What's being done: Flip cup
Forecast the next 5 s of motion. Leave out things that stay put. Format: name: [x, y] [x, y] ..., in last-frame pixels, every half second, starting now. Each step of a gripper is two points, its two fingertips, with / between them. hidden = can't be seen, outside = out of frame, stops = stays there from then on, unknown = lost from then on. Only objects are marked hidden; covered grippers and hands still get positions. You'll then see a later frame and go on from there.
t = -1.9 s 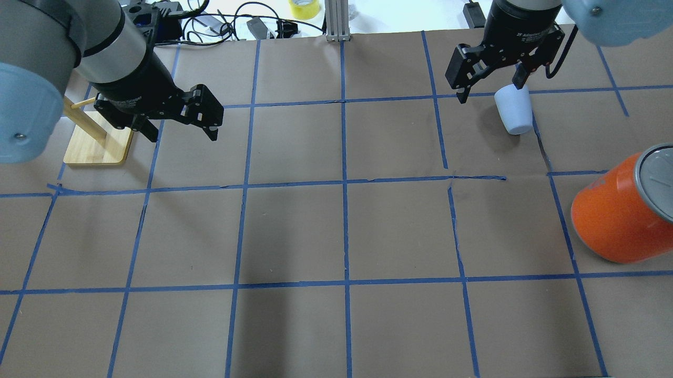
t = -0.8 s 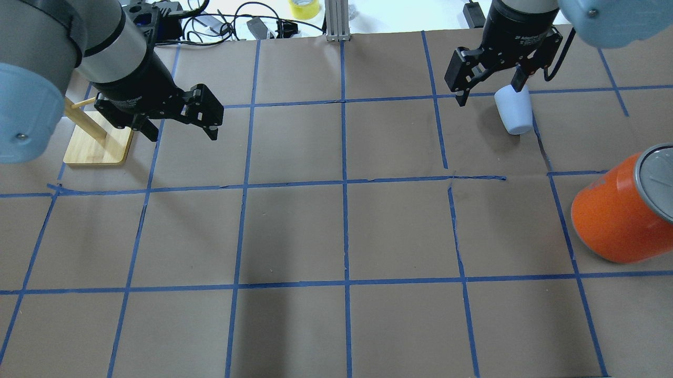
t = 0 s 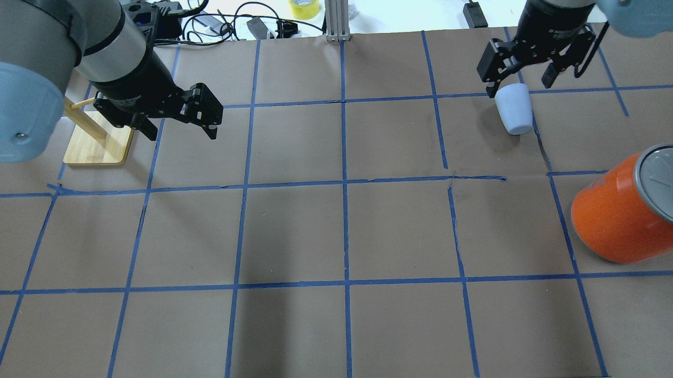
pale blue cup: [514, 109] [514, 109] [514, 109] [514, 109] [514, 109] [514, 109] [513, 101] [468, 91] hidden hidden hidden
robot's right gripper: [492, 94]/[543, 85] [514, 92]/[560, 87] [503, 92]/[544, 88] [501, 105]/[538, 102] [497, 112]/[532, 109] [496, 111]/[531, 108] [499, 102]/[529, 99] [459, 84]/[489, 77] [377, 104]/[401, 86] [331, 133]/[341, 106] [304, 164]/[303, 135]

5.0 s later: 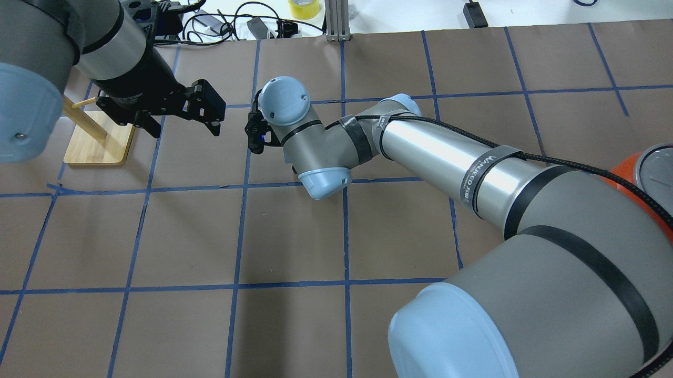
pale blue cup: hidden hidden hidden hidden [302, 156] [302, 156] [302, 156] [302, 156] [302, 156] [307, 148] [302, 131]
robot's left gripper: [162, 134]/[216, 131] [161, 133]/[215, 131] [162, 134]/[215, 132] [167, 133]/[219, 131] [163, 130]/[210, 123] [181, 130]/[214, 116] [230, 136]/[251, 119] [267, 156]/[278, 139] [288, 155]/[294, 138] [298, 140]/[299, 135] [291, 120]/[291, 119]
robot's right gripper: [304, 163]/[303, 134] [303, 171]/[301, 143] [301, 174]/[299, 145] [299, 175]/[297, 141] [301, 165]/[307, 129] [361, 126]/[382, 93] [424, 89]/[465, 70] [460, 89]/[511, 83] [462, 89]/[514, 86] [465, 98]/[519, 95] [466, 98]/[520, 94]

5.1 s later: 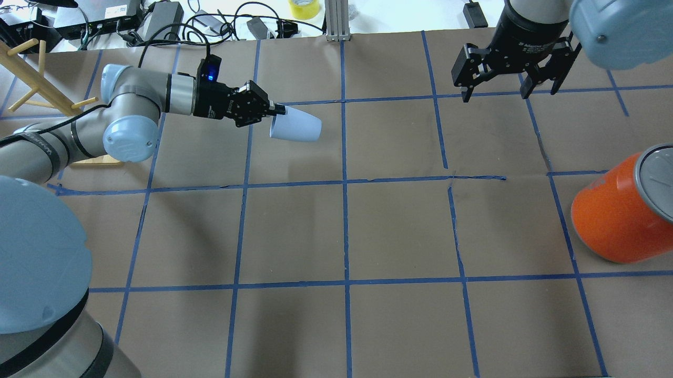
pale blue cup: [296, 124] [235, 106] [188, 121] stops
robot's left gripper: [283, 112]/[284, 111] [234, 91]/[235, 90] [197, 113]/[199, 113] [197, 114]/[200, 114] [187, 100]/[215, 104] [166, 85]/[209, 88] [132, 85]/[186, 86] [178, 90]/[231, 88] [184, 97]/[238, 99] [168, 92]/[221, 97] [162, 92]/[215, 96]

